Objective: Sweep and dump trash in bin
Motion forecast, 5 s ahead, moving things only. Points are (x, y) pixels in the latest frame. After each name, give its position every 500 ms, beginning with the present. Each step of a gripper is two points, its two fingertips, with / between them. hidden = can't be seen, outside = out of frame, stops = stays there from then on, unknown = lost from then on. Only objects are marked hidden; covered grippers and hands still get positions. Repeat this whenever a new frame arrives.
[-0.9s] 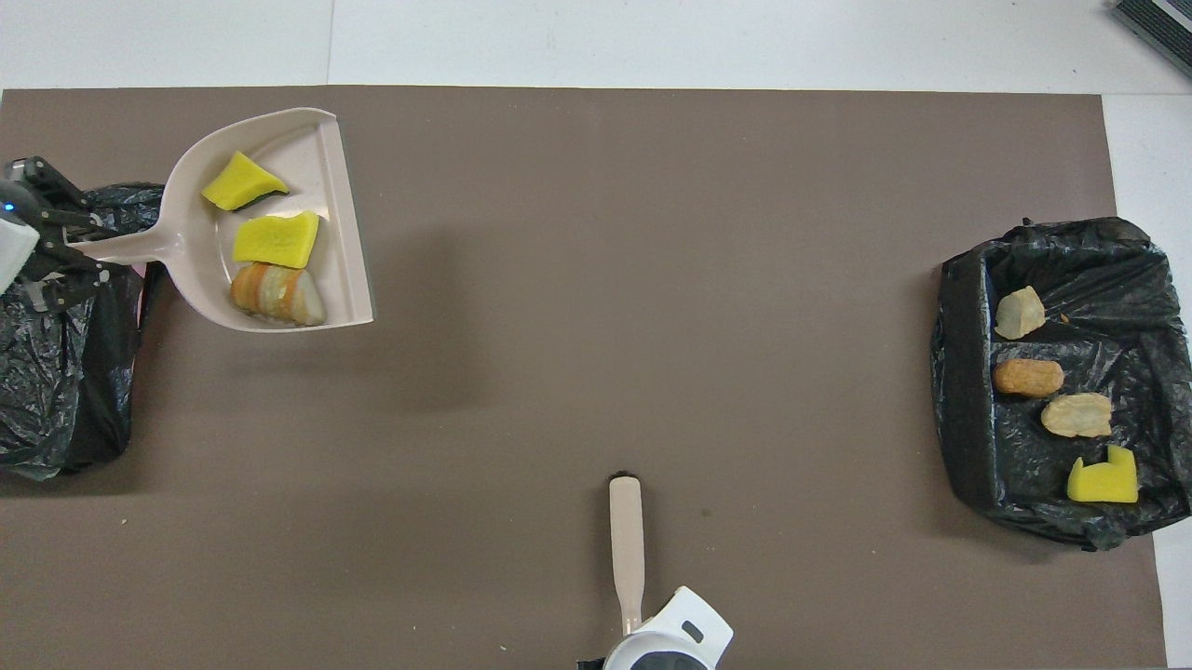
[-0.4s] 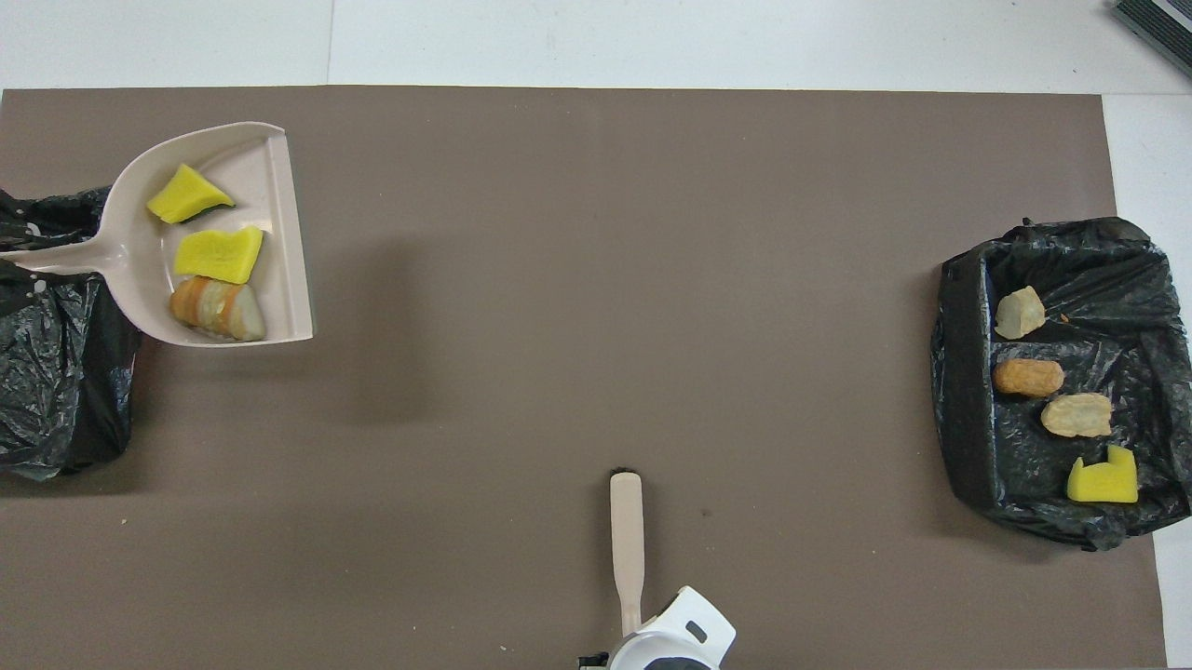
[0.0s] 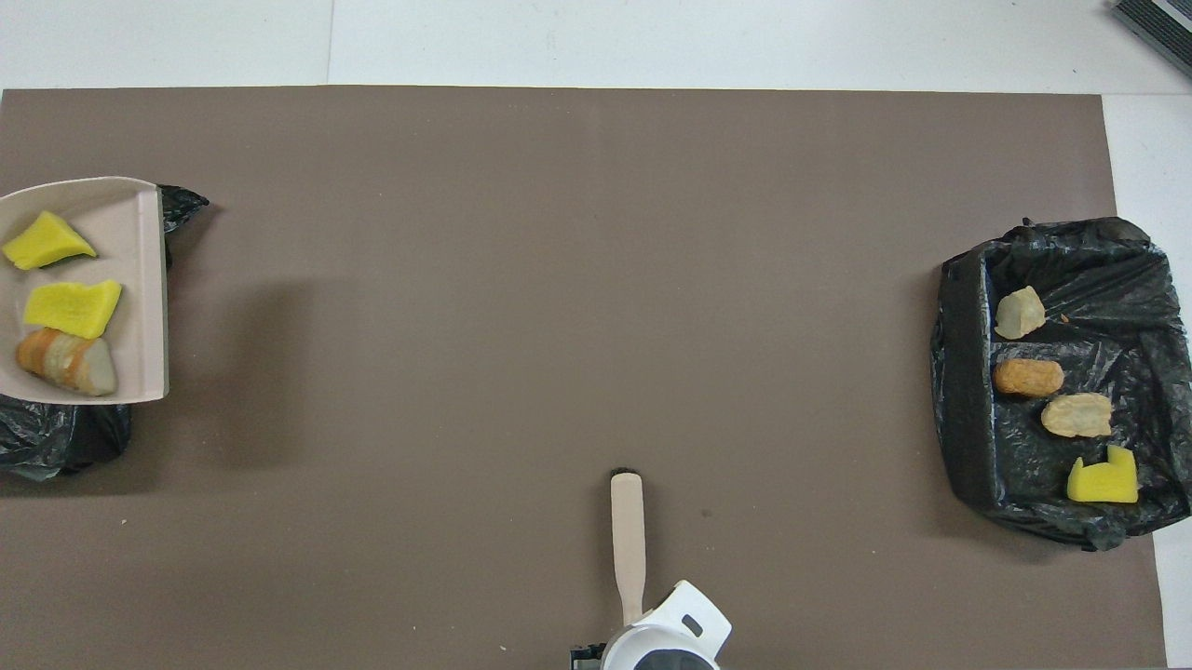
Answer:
beige dustpan: (56, 292) (0, 294) hidden hidden hidden hidden (97, 264) (184, 264) (320, 264) (421, 262) (523, 263)
yellow sponge wedge: (47, 240) (0, 242) hidden hidden hidden hidden hidden hidden hidden hidden hidden
yellow sponge piece: (73, 305) (6, 309) hidden (6, 289) (3, 290) (2, 290) hidden hidden hidden hidden (2, 290)
crusty bread chunk: (67, 361) (0, 365) hidden (32, 328) (32, 328) (32, 328) (32, 328) hidden hidden hidden (32, 328)
robot's left gripper: outside outside outside outside outside outside outside (106, 365)/(74, 347) (307, 380)/(275, 374) (448, 384)/(417, 379) (535, 370)/(508, 365)
robot's right gripper: (660, 623)/(589, 623) (710, 515)/(638, 507) (849, 406)/(772, 398) (1079, 344)/(982, 332) outside/(1125, 338) outside/(1082, 334) outside/(1108, 345) stops

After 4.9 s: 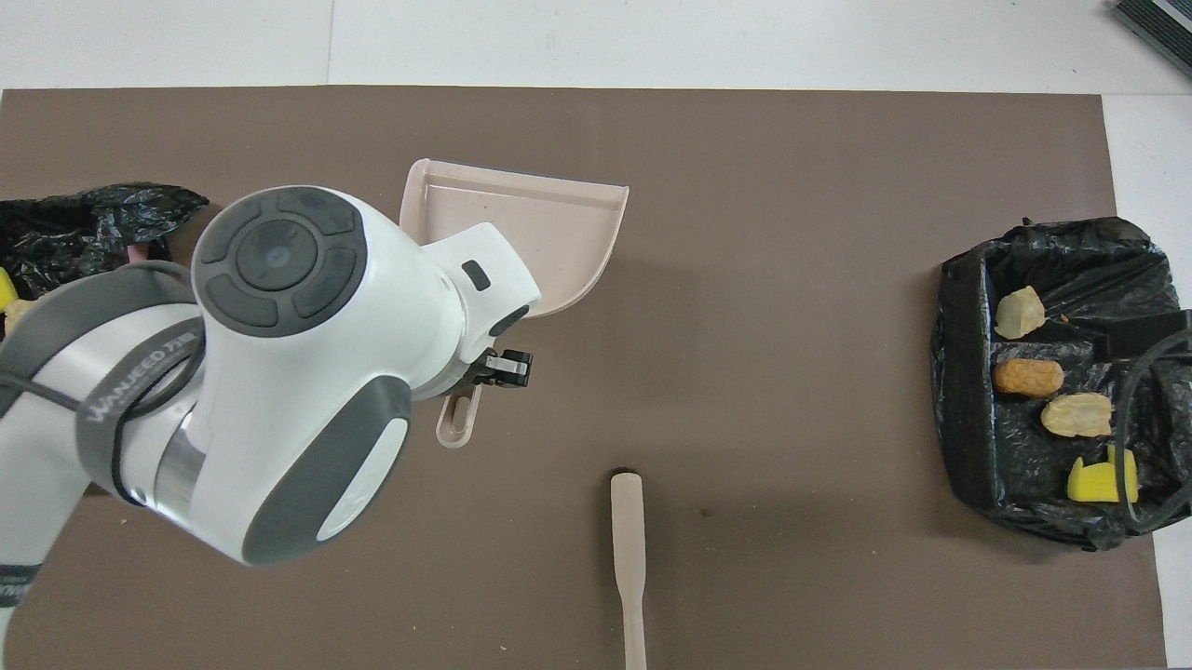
beige dustpan: (507, 255) (573, 288) (612, 309) stops
robot's left gripper: (507, 369)/(479, 363) (591, 369)/(567, 366) (620, 387)/(593, 386) (597, 340)/(526, 349) (465, 270)/(389, 284) (342, 241)/(261, 243) (269, 250)/(184, 247) (238, 267)/(147, 264) (200, 284)/(100, 280) (160, 303)/(51, 290) (156, 327)/(49, 312)
robot's right gripper: outside/(1108, 352) outside/(1115, 354) outside/(1115, 356) outside/(1113, 357) outside/(1112, 358) outside/(1115, 358) outside/(1115, 359) outside/(1138, 343) outside/(1138, 335) outside/(1092, 350) outside/(1086, 350)

